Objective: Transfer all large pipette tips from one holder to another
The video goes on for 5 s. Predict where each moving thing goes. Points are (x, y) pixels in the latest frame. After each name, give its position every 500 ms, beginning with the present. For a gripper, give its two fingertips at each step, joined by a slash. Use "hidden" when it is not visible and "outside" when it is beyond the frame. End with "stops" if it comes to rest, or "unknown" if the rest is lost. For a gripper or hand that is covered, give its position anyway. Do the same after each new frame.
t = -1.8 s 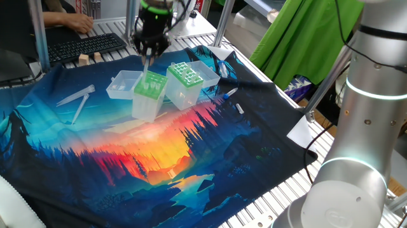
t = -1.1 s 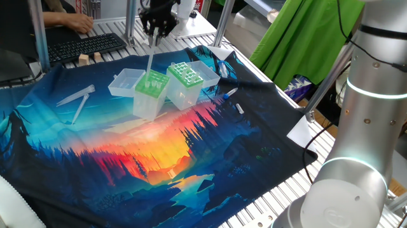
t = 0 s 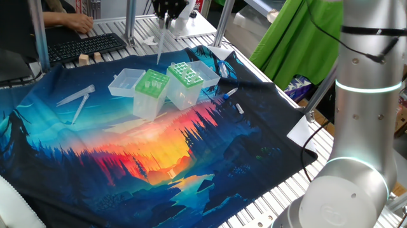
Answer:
clear large pipette tip: (162, 39) (168, 40) (174, 41) (177, 43) (174, 41) (174, 42) (174, 42) (174, 42) (183, 41) stops
gripper: (163, 29)/(166, 29) (172, 31)/(174, 31) (176, 30)/(179, 30) (181, 32)/(184, 32) (179, 31)/(182, 31) (177, 32)/(180, 32) (177, 31)/(180, 32) (177, 31)/(180, 31) (186, 30)/(188, 30) stops

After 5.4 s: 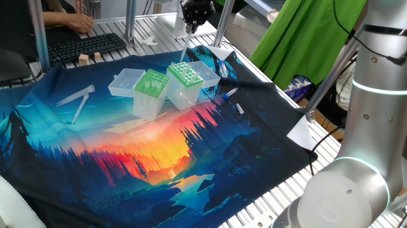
clear large pipette tip: (186, 44) (186, 44) (186, 45) (186, 47) (179, 53) (176, 60) (173, 71) (172, 77) stops
gripper: (189, 34)/(191, 34) (189, 33)/(191, 34) (189, 35)/(191, 35) (188, 38)/(190, 38) (182, 42)/(184, 42) (179, 45)/(181, 45) (179, 45)/(184, 45) (176, 49)/(185, 49) (174, 54)/(179, 54) (168, 63)/(174, 63) (165, 72)/(170, 72)

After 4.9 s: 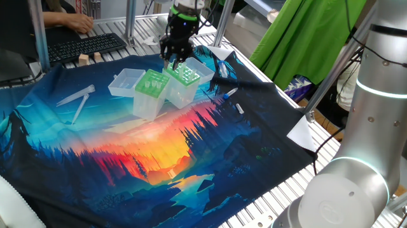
gripper: (166, 69)/(172, 70) (161, 73)/(167, 75) (156, 76)/(161, 78) (150, 78)/(156, 80) (148, 80)/(153, 83) (147, 81)/(152, 84) (146, 82)/(151, 84) (146, 82)/(151, 84) (145, 81)/(150, 83) (142, 79)/(152, 84) (141, 80)/(152, 85)

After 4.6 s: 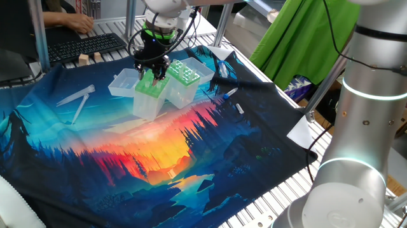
clear large pipette tip: (146, 98) (146, 98) (146, 98) (145, 98) (144, 97) (145, 93) (145, 89) (149, 82) (154, 66) (158, 53) (160, 46)
gripper: (142, 80)/(152, 84) (141, 80)/(151, 85) (140, 80)/(150, 85) (140, 80)/(150, 85) (142, 82)/(147, 84) (143, 82)/(145, 83) (145, 77)/(148, 78) (150, 67)/(153, 68) (154, 54)/(157, 55) (158, 44)/(161, 45) (161, 35)/(164, 36)

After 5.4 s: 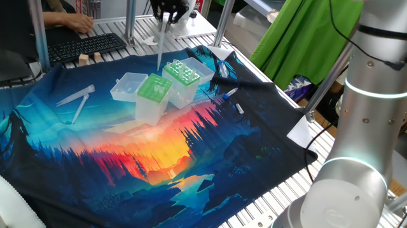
clear large pipette tip: (162, 41) (169, 41) (173, 41) (177, 42) (179, 43) (179, 45) (177, 45) (177, 46) (176, 50) (176, 55) (175, 62)
gripper: (161, 32)/(164, 32) (168, 32)/(171, 32) (175, 29)/(178, 29) (179, 31)/(182, 31) (179, 30)/(182, 31) (180, 32)/(183, 32) (178, 33)/(181, 33) (178, 35)/(181, 35) (177, 37)/(179, 38) (176, 42)/(179, 42) (175, 45)/(178, 45)

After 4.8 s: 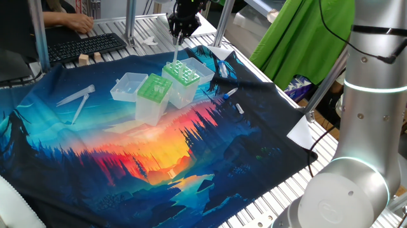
clear large pipette tip: (176, 57) (174, 69) (172, 81) stops
gripper: (176, 45)/(178, 45) (173, 47)/(178, 47) (168, 55)/(173, 56) (165, 66)/(170, 67) (164, 76)/(170, 76) (161, 82)/(167, 82) (161, 86)/(166, 86) (158, 84)/(163, 84) (154, 83)/(159, 83) stops

